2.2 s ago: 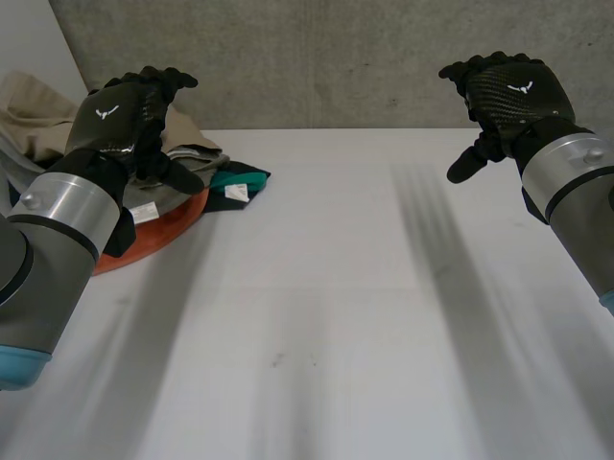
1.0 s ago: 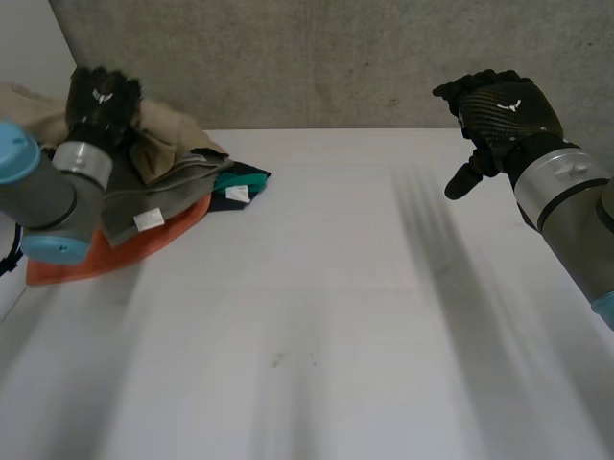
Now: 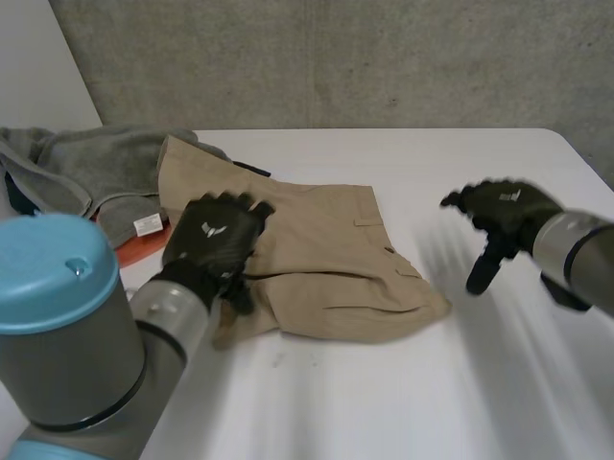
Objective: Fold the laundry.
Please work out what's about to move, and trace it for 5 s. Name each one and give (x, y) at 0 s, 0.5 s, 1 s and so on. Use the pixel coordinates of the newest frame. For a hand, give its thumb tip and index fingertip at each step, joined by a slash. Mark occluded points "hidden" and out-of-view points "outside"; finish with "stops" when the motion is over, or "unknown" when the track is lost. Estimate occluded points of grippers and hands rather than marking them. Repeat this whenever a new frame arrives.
khaki shorts: (290, 251) (286, 252) (327, 186) (369, 121) (399, 126) (406, 194) (382, 189) (353, 159) (360, 115) (351, 181) (355, 278)
left robot hand: (247, 310)/(271, 209) (255, 347)/(272, 292) outside outside outside (277, 251)/(289, 168) (254, 217)/(254, 154) (186, 103)/(192, 57) outside outside (252, 351)/(271, 314)
right robot hand: (473, 288)/(443, 202) (427, 320)/(413, 280) outside outside outside (442, 121)/(429, 84) (456, 95)/(442, 59) (522, 94)/(507, 57) outside outside (512, 318)/(482, 287)

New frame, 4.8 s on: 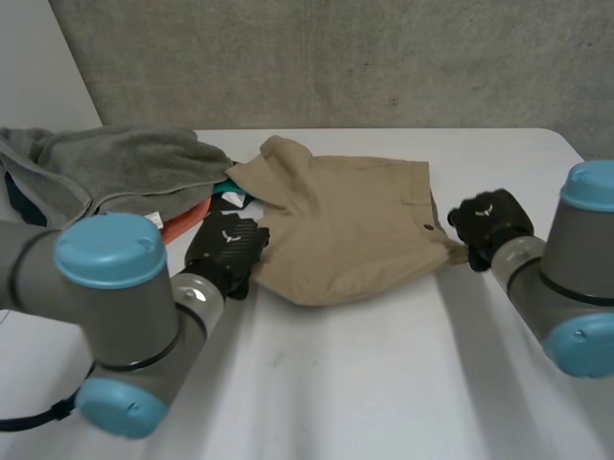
khaki shorts: (345, 220) (364, 319) (359, 255) (353, 263) (372, 268) (366, 271) (365, 279) (365, 286) (365, 287) (402, 268) (496, 218)
left robot hand: (244, 291)/(264, 244) (259, 370)/(277, 340) (253, 215)/(272, 163) (252, 236)/(276, 146) (253, 242)/(271, 143) (262, 234)/(283, 131) (295, 250)/(329, 150) (328, 266)/(375, 170) (346, 288)/(408, 186) (358, 295)/(429, 184) (364, 274)/(437, 158)
right robot hand: (473, 261)/(457, 230) (538, 346)/(498, 313) (480, 242)/(460, 201) (483, 302)/(454, 238) (449, 281)/(428, 249) (352, 291)/(326, 252) (406, 289)/(386, 230) (459, 287)/(447, 208) (436, 299)/(427, 241) (449, 284)/(444, 250) (544, 223)/(548, 200)

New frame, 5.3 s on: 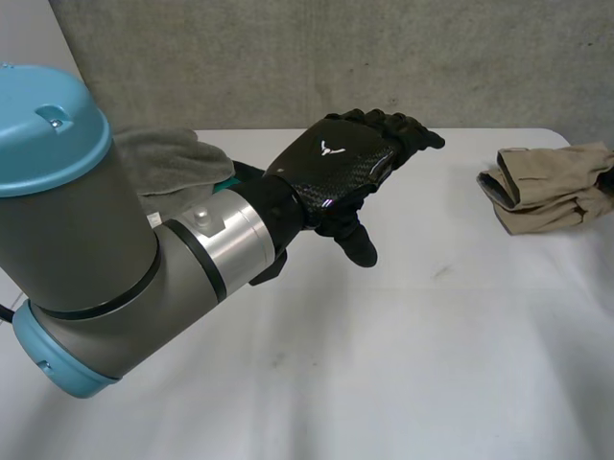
khaki shorts: (552, 188) (558, 202) stops
grey towel: (113, 178) (113, 178) (113, 178) (113, 178) (130, 174) (224, 182) (336, 280) (336, 280) (336, 276) (341, 273) (356, 232)
left robot hand: (368, 262)/(441, 143) (367, 248)/(439, 123) (124, 172)/(143, 95) (121, 171)/(130, 111) (140, 157)/(141, 112) (244, 129)/(256, 80) (324, 269)/(352, 181) (301, 367)/(329, 301) (282, 354)/(310, 289) (282, 312)/(302, 255) (272, 227)/(287, 180)
right robot hand: (601, 186)/(610, 171) outside (502, 257)/(442, 179) (495, 279)/(441, 199) (490, 283)/(445, 198) (492, 233)/(465, 138) (483, 276)/(448, 188) (487, 344)/(439, 264) (487, 333)/(445, 255) (470, 307)/(449, 264) (427, 196)/(414, 162)

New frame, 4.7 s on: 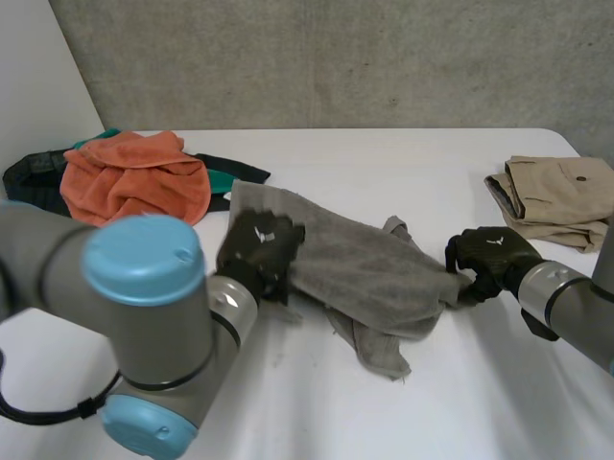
grey towel: (342, 272) (365, 206) (307, 251) (320, 239) (333, 228) (344, 161) (352, 120) (358, 240) (338, 111) (344, 109) (340, 220)
left robot hand: (282, 295)/(298, 241) (266, 182)/(279, 139) (240, 184)/(250, 142) (222, 164)/(232, 121) (204, 144)/(214, 101) (181, 106)/(191, 64) (167, 115)/(179, 75) (178, 235)/(195, 197) outside (175, 145)/(180, 108) (170, 281)/(188, 238)
right robot hand: (463, 297)/(451, 268) (403, 129)/(390, 91) (455, 197)/(414, 117) (481, 168)/(448, 104) (507, 138)/(482, 92) (520, 102)/(503, 62) (524, 116)/(507, 74) (544, 219)/(519, 187) outside (536, 128)/(520, 89) (521, 253)/(500, 217)

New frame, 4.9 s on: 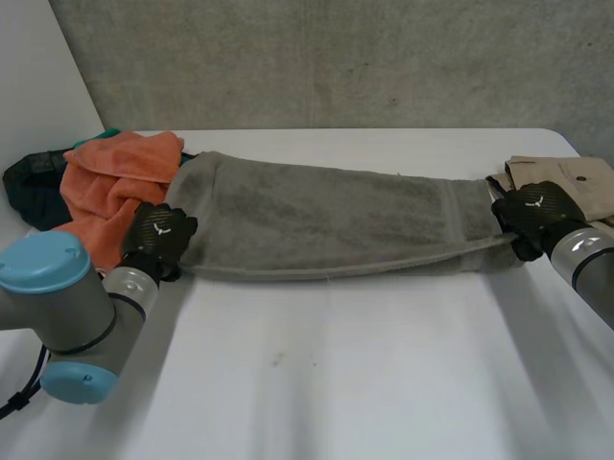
grey towel: (341, 218) (338, 225) (361, 231) (384, 237) (393, 239) (393, 237) (395, 237) (398, 238) (401, 239) (388, 254) (363, 175)
left robot hand: (175, 274)/(192, 232) (153, 307)/(174, 264) (186, 310)/(206, 263) (218, 313)/(238, 262) (218, 300)/(236, 250) (196, 276)/(211, 230) (180, 256)/(193, 213) (173, 242)/(185, 201) (167, 229)/(178, 189) (159, 231)/(172, 192) (144, 157)/(155, 124)
right robot hand: (518, 249)/(499, 213) (532, 266)/(507, 234) (550, 234)/(528, 202) (567, 203)/(550, 170) (579, 193)/(564, 161) (587, 200)/(573, 168) (594, 206)/(580, 177) (598, 215)/(584, 188) (602, 223)/(588, 199) (604, 234)/(584, 208) (606, 157)/(588, 128)

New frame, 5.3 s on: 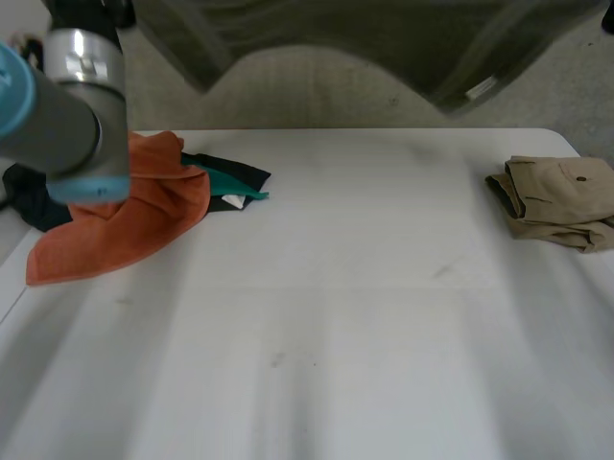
grey towel: (360, 24) (341, 240) (348, 265) (355, 290) (359, 300) (363, 307) (363, 311) (357, 312) (344, 313) (332, 315) (321, 316)
left robot hand: (129, 21)/(130, 0) (160, 299)/(179, 256) (170, 289)/(191, 229) (180, 278)/(202, 202) (181, 274)/(201, 189) (179, 272)/(197, 180) (204, 274)/(225, 178) (259, 285)/(288, 191) (270, 309)/(293, 219) (281, 332)/(297, 248) (290, 351)/(301, 270)
right robot hand: (608, 27)/(608, 2) (549, 265)/(519, 230) (546, 268)/(515, 216) (543, 271)/(511, 202) (468, 288)/(435, 228) (377, 309)/(341, 264) (373, 328)/(333, 283) (469, 344)/(425, 277) (437, 347)/(399, 273) (405, 349)/(373, 270) (380, 352)/(352, 266)

